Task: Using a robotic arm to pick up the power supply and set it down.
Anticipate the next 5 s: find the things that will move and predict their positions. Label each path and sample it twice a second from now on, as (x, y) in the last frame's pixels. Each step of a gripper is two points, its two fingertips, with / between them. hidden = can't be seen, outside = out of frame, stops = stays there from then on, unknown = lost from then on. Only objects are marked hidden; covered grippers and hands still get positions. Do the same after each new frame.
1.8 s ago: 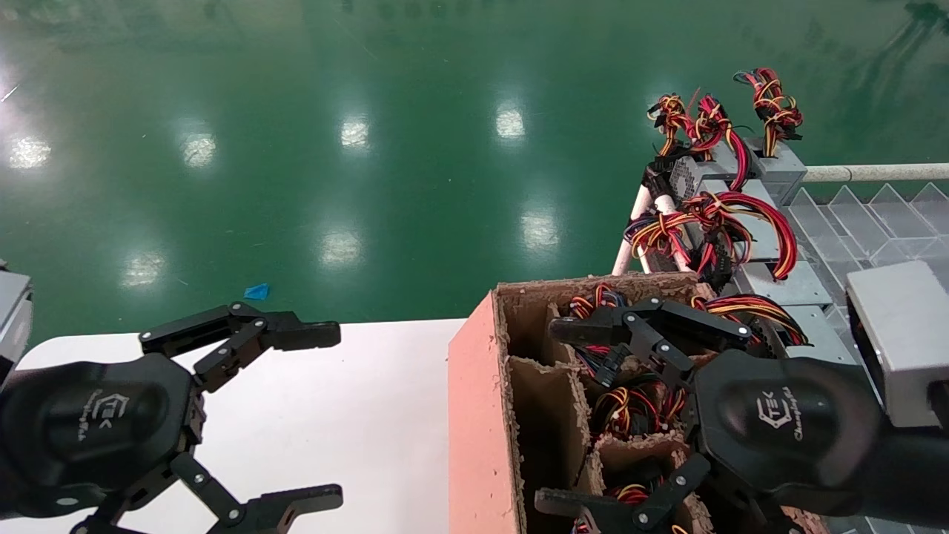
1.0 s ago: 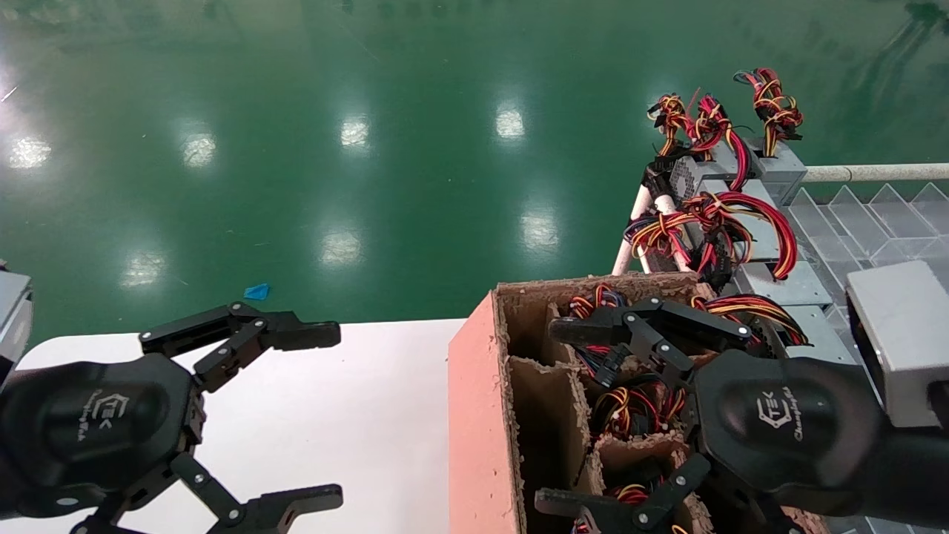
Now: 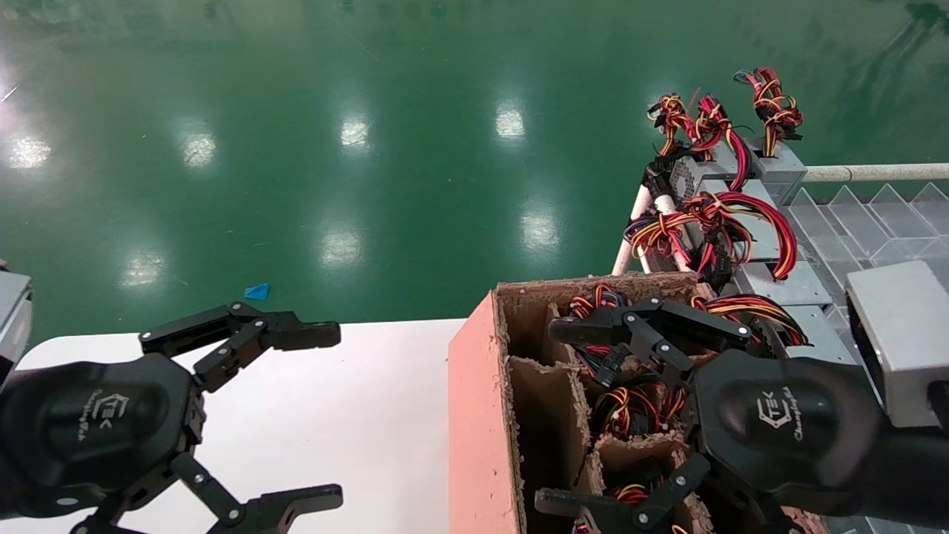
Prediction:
grey power supply with coloured cables: (635, 512) (635, 512) (635, 512) (635, 512) (635, 512) (635, 512) (636, 515) (638, 518) (655, 401) (672, 284) (729, 195)
robot's left gripper: (337, 498)/(339, 339) (337, 498)/(339, 339) (339, 496)/(340, 340) (349, 479)/(349, 351) (363, 442)/(362, 376) (368, 416)/(367, 399) stops
robot's right gripper: (567, 483)/(573, 351) (567, 483)/(573, 351) (572, 504)/(576, 374) outside/(617, 462) outside/(621, 471) outside/(607, 480) outside/(615, 504) (633, 521)/(632, 511) (648, 428)/(647, 420) (684, 213)/(683, 205) (861, 8)/(862, 0)

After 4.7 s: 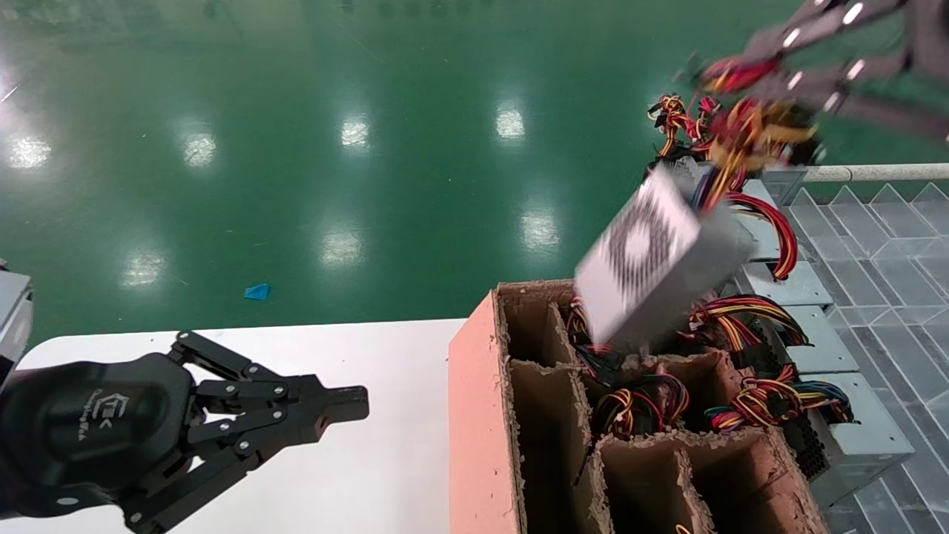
grey power supply with coloured cables: (679, 237) (763, 167) (846, 97) (888, 107) (922, 242) (836, 203) (814, 188) (817, 201) (808, 207) (791, 204) (787, 202)
robot's right gripper: (744, 111)/(743, 103) outside outside outside outside (878, 103)/(880, 99) (833, 88)/(835, 84) (848, 100)/(850, 96) (845, 108)/(847, 104) (801, 124)/(803, 120) (788, 114)/(793, 108)

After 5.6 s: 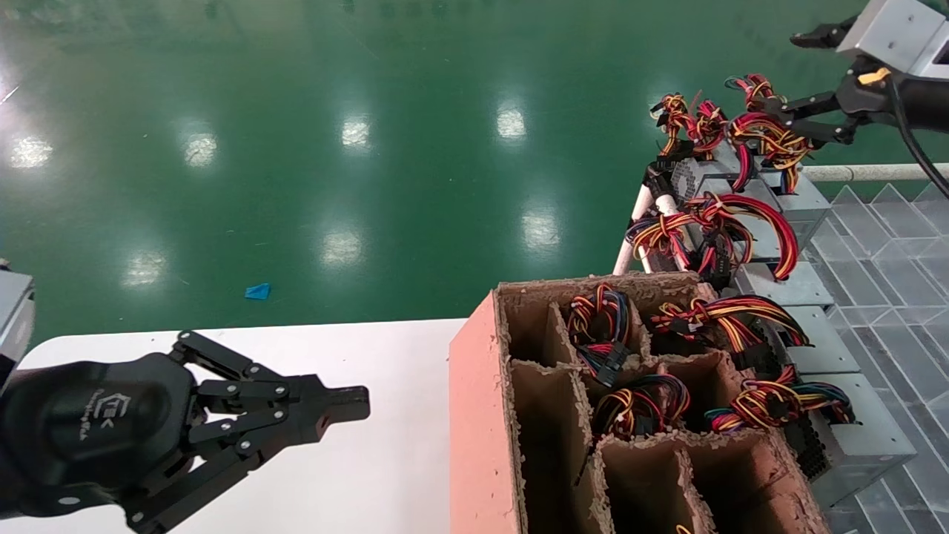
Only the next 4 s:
robot's left gripper: (368, 411)/(367, 403) (368, 411)/(367, 403) (367, 413)/(367, 401) (365, 433)/(364, 383) (353, 470)/(352, 356) (340, 493)/(341, 341) stops
robot's right gripper: (773, 97)/(794, 66) (703, 132)/(739, 79) (643, 183)/(680, 120) (597, 269)/(626, 193) (569, 441)/(579, 322) (566, 513)/(569, 370) (567, 493)/(572, 357) stops

